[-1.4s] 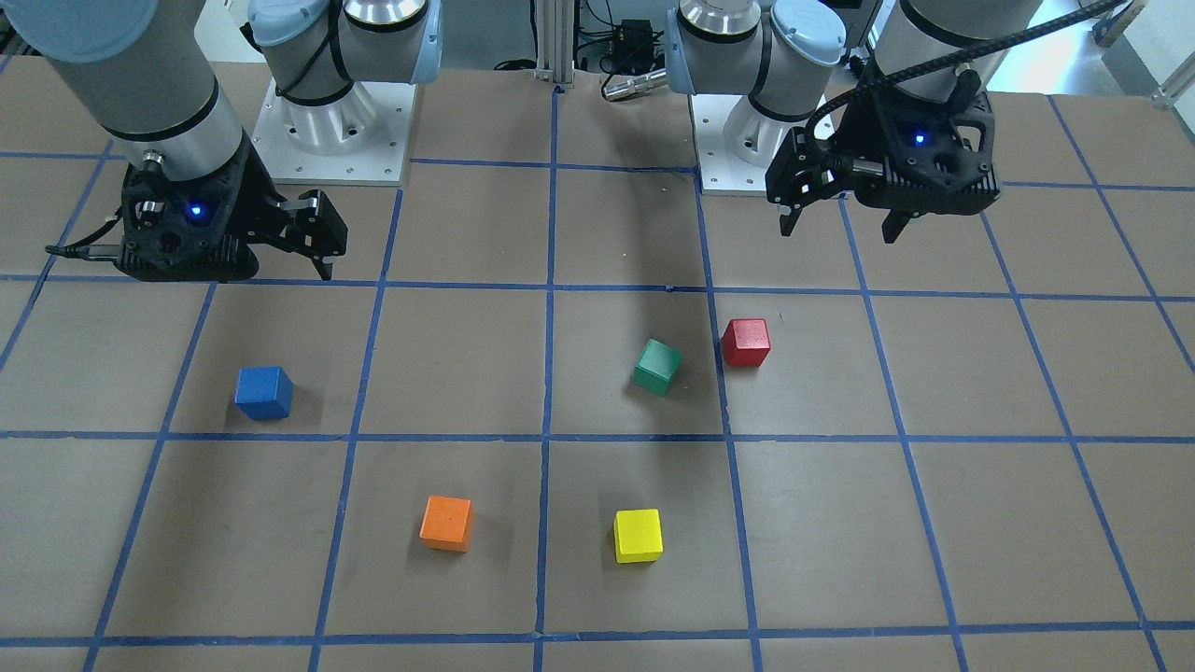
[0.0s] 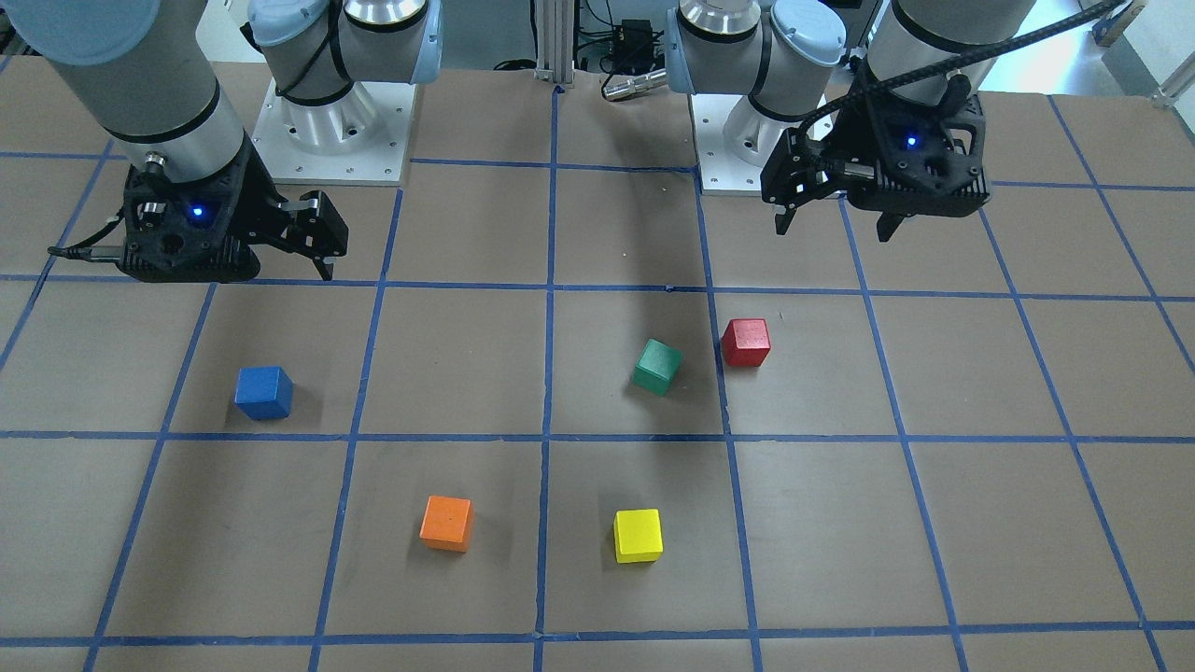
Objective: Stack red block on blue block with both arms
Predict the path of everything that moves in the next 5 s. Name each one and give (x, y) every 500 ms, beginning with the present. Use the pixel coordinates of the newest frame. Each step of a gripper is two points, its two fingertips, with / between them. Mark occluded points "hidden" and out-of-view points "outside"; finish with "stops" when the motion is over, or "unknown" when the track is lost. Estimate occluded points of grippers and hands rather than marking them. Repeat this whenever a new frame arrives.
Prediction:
red block: (745, 342) (745, 342) (745, 342) (745, 342) (745, 342) (741, 341) (732, 340) (676, 346) (606, 356) (541, 404) (537, 425)
robot's left gripper: (880, 238)/(787, 232) (850, 264)/(766, 257) (813, 319)/(744, 315) (798, 333)/(736, 329) (782, 341)/(725, 340) (766, 352)/(725, 351) (762, 349)/(724, 348) (684, 348)/(643, 346) (603, 376)/(562, 376) (561, 417)/(521, 417) (562, 443)/(519, 441)

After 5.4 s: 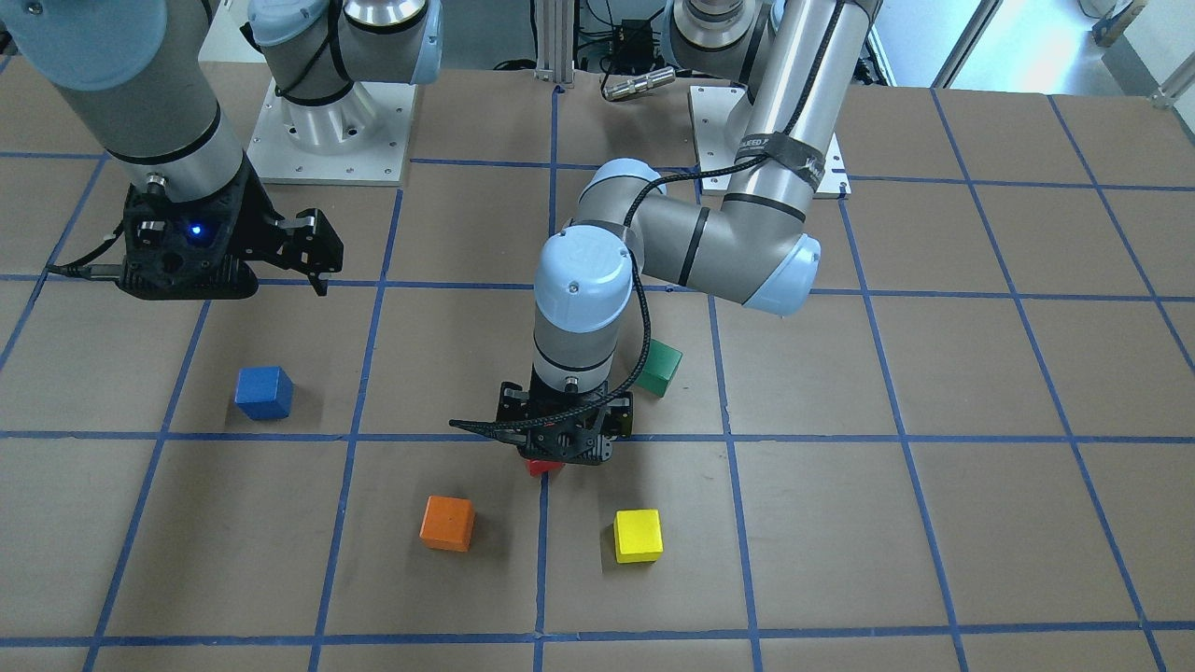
red block: (541, 446) (541, 446) (541, 446) (541, 446) (541, 446) (541, 446) (541, 446) (540, 446) (518, 435) (484, 417) (315, 381)
robot's left gripper: (596, 447)/(527, 441) (656, 411)/(577, 404) (776, 333)/(688, 319) (867, 258)/(773, 238) (878, 254)/(786, 239) (869, 247)/(778, 235) (869, 231)/(777, 220) stops
robot's right gripper: (321, 290)/(228, 292) (329, 296)/(236, 298) (391, 362)/(302, 365) (493, 395)/(414, 409) (549, 401)/(477, 421) (571, 415)/(505, 439) (572, 422)/(509, 447) (570, 427)/(512, 449) (561, 431)/(524, 445) (513, 403)/(468, 415) (340, 375)/(290, 377)

